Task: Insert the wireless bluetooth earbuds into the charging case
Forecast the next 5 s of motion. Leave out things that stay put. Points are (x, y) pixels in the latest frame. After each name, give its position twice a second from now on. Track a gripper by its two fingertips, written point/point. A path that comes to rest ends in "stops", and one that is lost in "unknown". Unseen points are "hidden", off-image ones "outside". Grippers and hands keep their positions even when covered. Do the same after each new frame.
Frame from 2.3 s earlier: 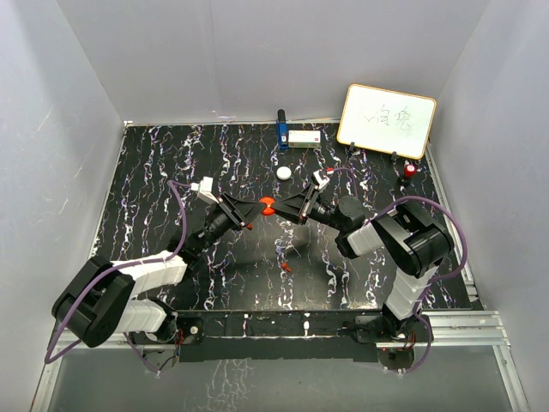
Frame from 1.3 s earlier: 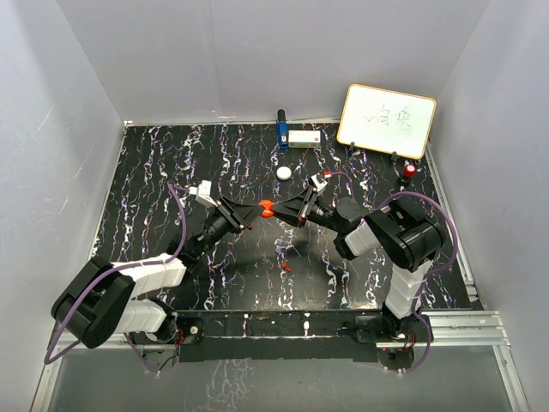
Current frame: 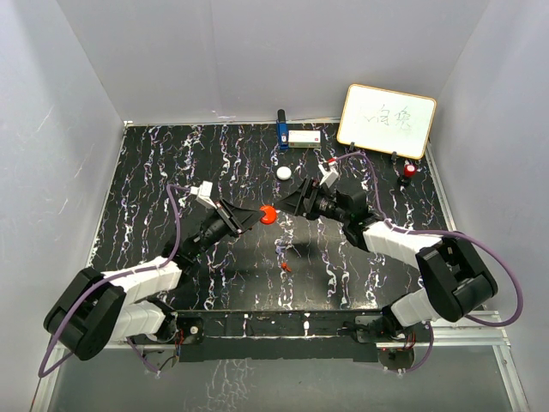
red-orange charging case: (268, 215) (269, 215) (269, 215) (268, 214) (262, 213) (255, 212) (247, 211) (246, 212) (245, 213) stops
robot's left gripper: (263, 213)/(264, 212) (264, 213)/(265, 212) (265, 213)/(267, 212) (265, 212)/(267, 210) (266, 208)/(267, 207) (244, 202)/(245, 201) (243, 208)/(244, 206) (242, 209)/(243, 207) stops
robot's right gripper: (274, 205)/(285, 207) (276, 205)/(288, 206) (274, 207)/(286, 207) (274, 214)/(287, 215) (274, 217)/(288, 218) (270, 224)/(285, 220) (276, 253)/(286, 248) (281, 262)/(289, 257) (281, 266)/(288, 261) (281, 268)/(287, 264) (280, 267)/(283, 264)

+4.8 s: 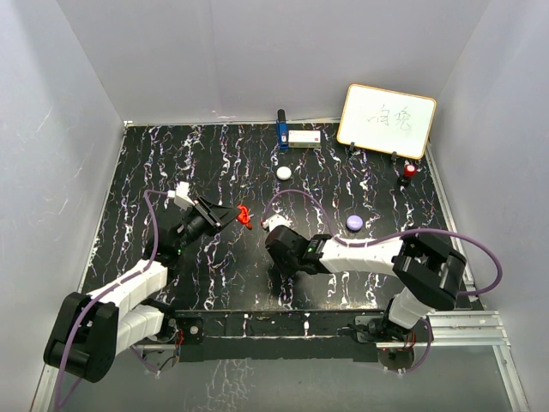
red-orange charging case: (243, 215) (243, 215) (247, 217) (254, 221) (259, 220) (263, 219) (267, 219) stops
robot's left gripper: (239, 212)/(240, 210) (239, 212)/(240, 210) (245, 218)/(246, 216) (254, 220)/(255, 218) (257, 216)/(257, 214) (263, 215)/(262, 213) (265, 216)/(265, 214) stops
robot's right gripper: (280, 268)/(285, 264) (280, 266)/(283, 264) (275, 245)/(278, 243) (278, 199)/(280, 198) (275, 198)/(277, 197) (271, 197)/(273, 196) (270, 203)/(271, 201) (269, 205)/(271, 204) stops

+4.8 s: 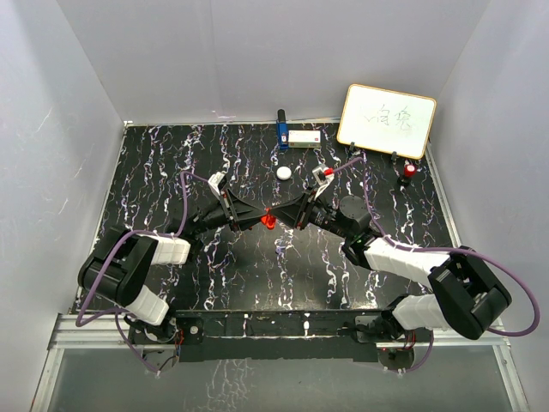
red-orange charging case: (269, 221) (269, 219) (269, 219) (259, 214) (249, 210) (238, 206) (226, 208) (218, 209) (214, 209) (210, 209) (210, 209)
red-orange earbud: (268, 210) (268, 209) (268, 209) (259, 207) (250, 204) (240, 202) (228, 204) (220, 205) (216, 205) (212, 204) (211, 204)
robot's left gripper: (267, 216)/(267, 214) (268, 214)/(267, 212) (268, 214)/(268, 212) (268, 214)/(268, 212) (253, 208)/(253, 206) (233, 204)/(232, 201) (218, 206)/(217, 204) (215, 208)/(214, 205) (212, 208)/(211, 206) (207, 207)/(206, 205) (206, 207)/(205, 205)
robot's right gripper: (270, 209)/(271, 208) (270, 209)/(271, 208) (270, 211)/(273, 209) (272, 207)/(276, 203) (281, 212)/(287, 209) (263, 234)/(271, 231) (256, 236)/(264, 232) (246, 227)/(254, 223) (239, 234)/(247, 229) (237, 235)/(244, 230) (239, 229)/(247, 224)

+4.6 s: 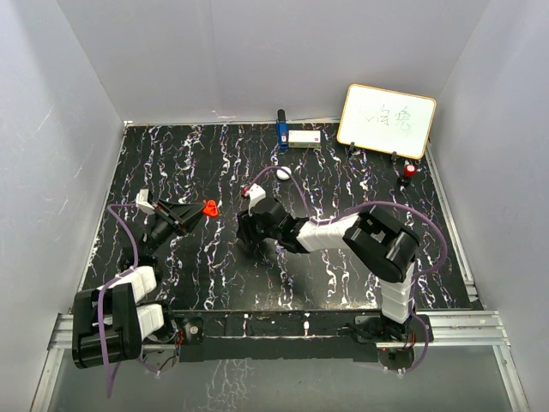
robot's right gripper: (238, 233)/(245, 228) (239, 230)/(248, 224) (240, 234)/(249, 229) (234, 233)/(243, 228) (228, 231)/(237, 225) (226, 225)/(236, 219) (224, 215)/(232, 210) (233, 222)/(240, 217) (234, 221)/(239, 218) stops

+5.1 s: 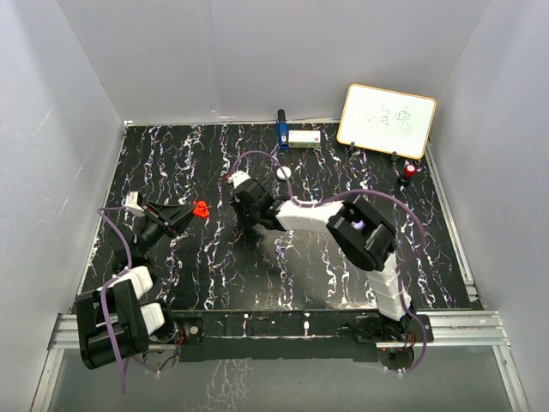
red-orange charging case: (201, 209) (207, 206) (232, 205) (248, 204) (258, 209) (262, 211) (262, 202) (262, 201) stops
red-orange earbud: (202, 205) (208, 202) (234, 200) (251, 200) (261, 204) hidden hidden hidden hidden hidden hidden
red-orange earbud: hidden hidden (276, 197) (278, 202) (271, 211) (266, 204) (262, 195) stops
robot's left gripper: (197, 208)/(196, 206) (202, 206)/(201, 203) (230, 201)/(229, 199) (246, 203)/(245, 200) (256, 206)/(256, 204) (260, 208)/(259, 205) (262, 198)/(261, 195) stops
robot's right gripper: (239, 218)/(241, 217) (263, 189)/(264, 188) (274, 197)/(276, 195) (277, 202)/(278, 200) (270, 211)/(271, 210) (266, 203)/(267, 201) (261, 195)/(262, 193) stops

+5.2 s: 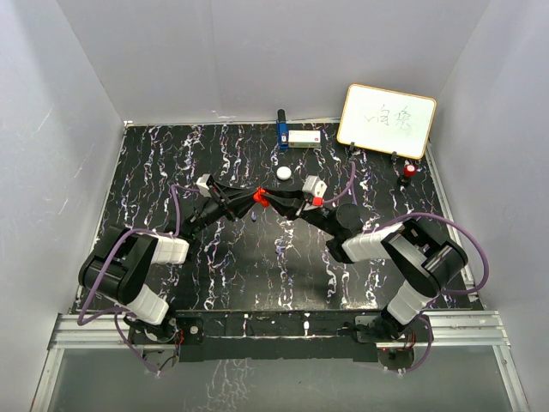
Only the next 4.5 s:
red-orange charging case: (261, 197) (261, 197) (260, 196) (260, 195) (262, 195) (266, 194) (265, 186) (270, 188) (270, 192) (269, 195)
robot's left gripper: (260, 196)/(258, 193) (260, 196)/(258, 192) (260, 195)/(258, 192) (259, 194)/(258, 191) (259, 194)/(258, 190) (262, 194)/(261, 191) (262, 185)/(261, 182) (267, 187)/(266, 184) (267, 191)/(266, 188) (266, 194)/(265, 191)
robot's right gripper: (262, 191)/(263, 189) (263, 192)/(264, 190) (263, 192)/(264, 190) (264, 194)/(267, 189) (263, 194)/(270, 182) (292, 176)/(304, 163) (283, 213)/(301, 201) (274, 213)/(294, 198) (266, 199)/(288, 185) (268, 196)/(292, 183)

